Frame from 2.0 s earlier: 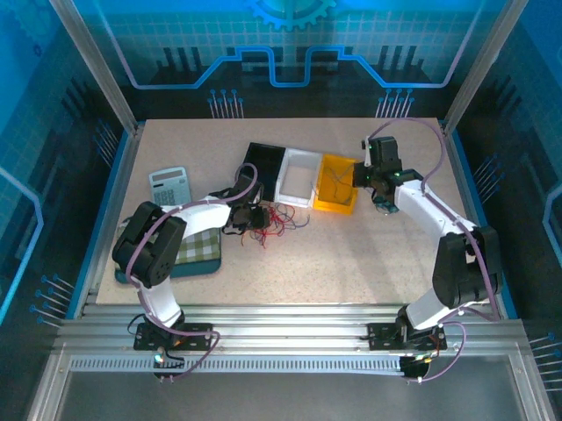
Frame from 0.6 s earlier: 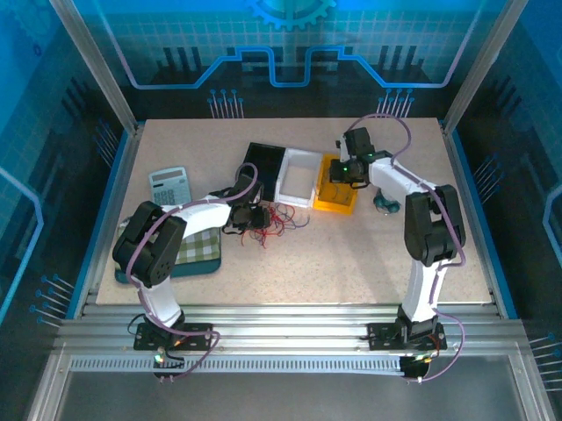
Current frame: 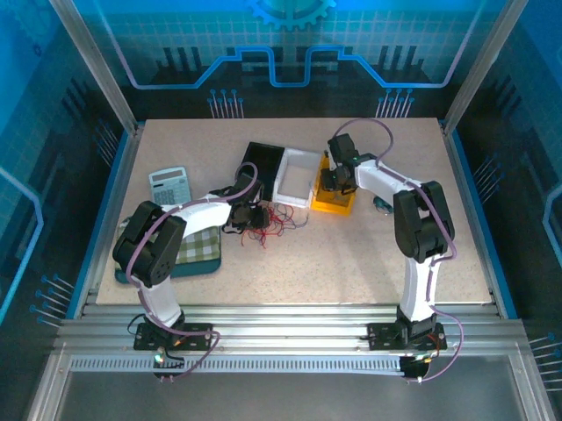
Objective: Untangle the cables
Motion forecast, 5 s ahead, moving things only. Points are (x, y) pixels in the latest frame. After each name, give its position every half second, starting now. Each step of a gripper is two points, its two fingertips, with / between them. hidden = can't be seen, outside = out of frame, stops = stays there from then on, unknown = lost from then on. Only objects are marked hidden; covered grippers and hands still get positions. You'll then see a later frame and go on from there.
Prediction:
yellow bin: (335, 184) (335, 184) (336, 185) (337, 184) (337, 179) (337, 175) stops
grey cable: (331, 188) (331, 188) (332, 188) (333, 187) (334, 182) (335, 177) stops
purple cable: (285, 217) (285, 217) (285, 217) (284, 217) (284, 216) (284, 216) (284, 216) (283, 216) (283, 217) (303, 214) (321, 215)
purple cable: (287, 221) (287, 221) (287, 221) (286, 221) (286, 221) (285, 221) (284, 221) (284, 221) (284, 222) (306, 218) (328, 218)
robot's right gripper: (326, 183)/(334, 183) (329, 174)/(342, 173) (345, 195)/(358, 196) (355, 198)/(357, 198) (355, 183)/(357, 184) (344, 172)/(359, 173) (284, 233)/(293, 227) (281, 232)/(289, 226) (290, 227)/(290, 227) (333, 217)/(333, 217) (370, 214)/(370, 214)

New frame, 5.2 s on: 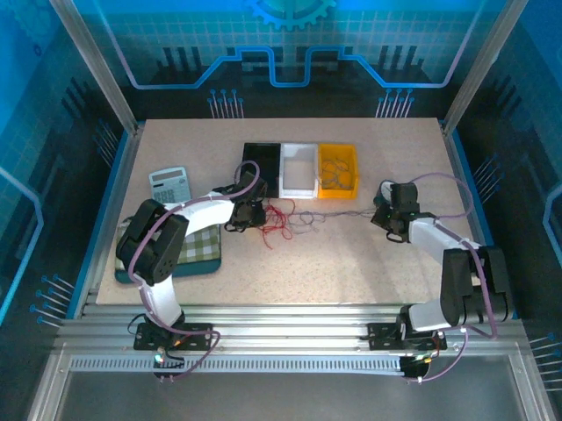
purple cable: (327, 216) (325, 214) (320, 217) (318, 217) (318, 218) (318, 218) (314, 215) (312, 213) (312, 214) (299, 198) (336, 189)
purple cable: (335, 218) (334, 218) (330, 224) (329, 224) (328, 225) (328, 225) (324, 224) (320, 223) (318, 223) (299, 215) (297, 233)
robot's left gripper: (252, 221)/(256, 221) (249, 220)/(249, 220) (251, 220)/(252, 220) (256, 221)/(257, 221) (257, 223)/(258, 223) (258, 224)/(259, 224) (258, 224)/(259, 224) (261, 228)/(262, 228) (253, 230)/(269, 231) (254, 226)/(269, 226) (251, 227)/(266, 226)
robot's right gripper: (383, 217)/(383, 217) (379, 215)/(388, 220) (349, 201)/(363, 203) (293, 207)/(304, 204) (291, 211)/(301, 207) (284, 217)/(295, 213) (278, 205)/(288, 204) (279, 202)/(281, 202) (281, 205)/(281, 205) (303, 166)/(303, 166) (375, 152)/(375, 152)

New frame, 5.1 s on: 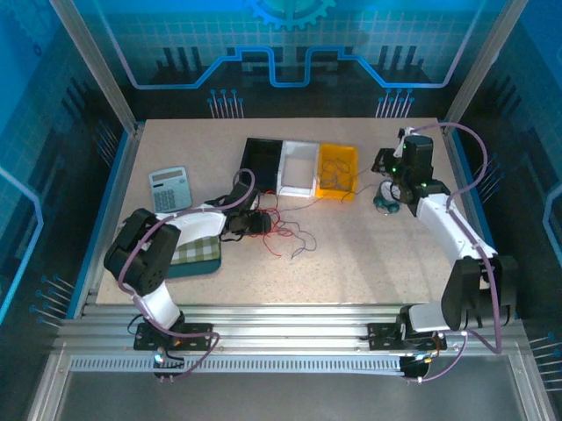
purple cable: (343, 188) (393, 195) (356, 159) (325, 142) (301, 154) (289, 160) (298, 167) (298, 172) stops
purple cable: (297, 237) (294, 225) stops
robot's left gripper: (250, 227)/(265, 226) (236, 224)/(253, 220) stops
robot's right gripper: (381, 154)/(381, 154) (418, 152)/(418, 152) (359, 125)/(359, 125) (327, 89)/(327, 89) (295, 108)/(295, 108) (278, 115)/(278, 115) (297, 129)/(297, 129) (294, 152)/(298, 153) (304, 153)/(316, 154) (290, 223)/(304, 218) (298, 228)/(315, 221)

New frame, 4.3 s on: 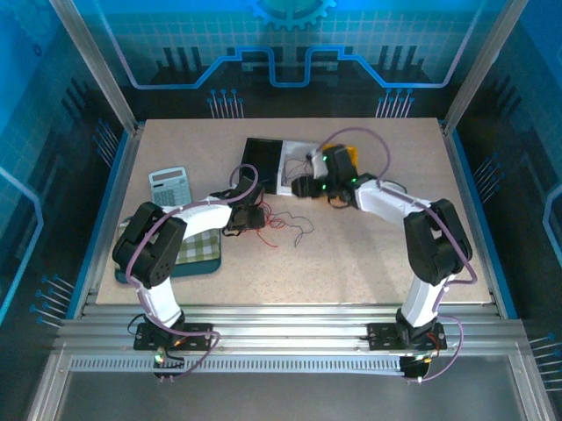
purple cable: (294, 225) (295, 226) (295, 226) (309, 223) (346, 203) (329, 177) (311, 171) (298, 170) (301, 184) (299, 175) (298, 168)
robot's right gripper: (294, 187)/(306, 185) (297, 226)/(313, 219) (298, 232)/(310, 225) (323, 222)/(323, 222) (369, 213)/(369, 213) (339, 162)/(339, 162) (312, 152)/(312, 152) (307, 164)/(307, 164) (312, 187)/(312, 187) (311, 176)/(311, 176) (309, 160)/(309, 160)

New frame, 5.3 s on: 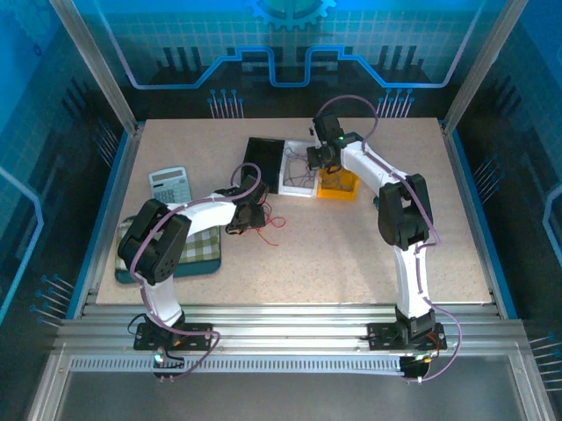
red cable: (270, 226) (270, 226) (270, 226) (270, 226) (270, 226) (270, 226) (271, 226) (271, 225) (307, 202) (334, 176) (313, 152)
robot's right gripper: (317, 160)/(317, 160) (314, 158)/(316, 157) (315, 162)/(317, 162) (323, 155)/(326, 154) (307, 156)/(320, 153) (285, 194)/(297, 187) (275, 223)/(285, 217) (288, 223)/(288, 223) (327, 202)/(327, 202) (367, 180)/(367, 180) (333, 153)/(333, 153)

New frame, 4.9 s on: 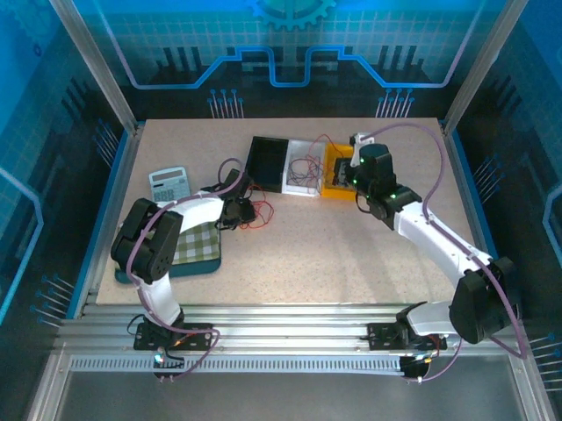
red cable: (320, 155) (287, 137) (271, 143) (262, 160) stops
red cable: (260, 211) (259, 211) (259, 211) (259, 211) (259, 211) (259, 211) (259, 211) (259, 212) (259, 213) (261, 213) (273, 214)
robot's right gripper: (339, 161)/(339, 161) (307, 139)/(307, 139) (288, 143)/(288, 143) (276, 161)/(284, 157) (276, 154)/(292, 148) (278, 181)/(292, 175) (266, 208)/(274, 205) (271, 213)/(277, 211) (271, 213)/(278, 212) (272, 215)/(278, 212) (288, 211)/(288, 211)

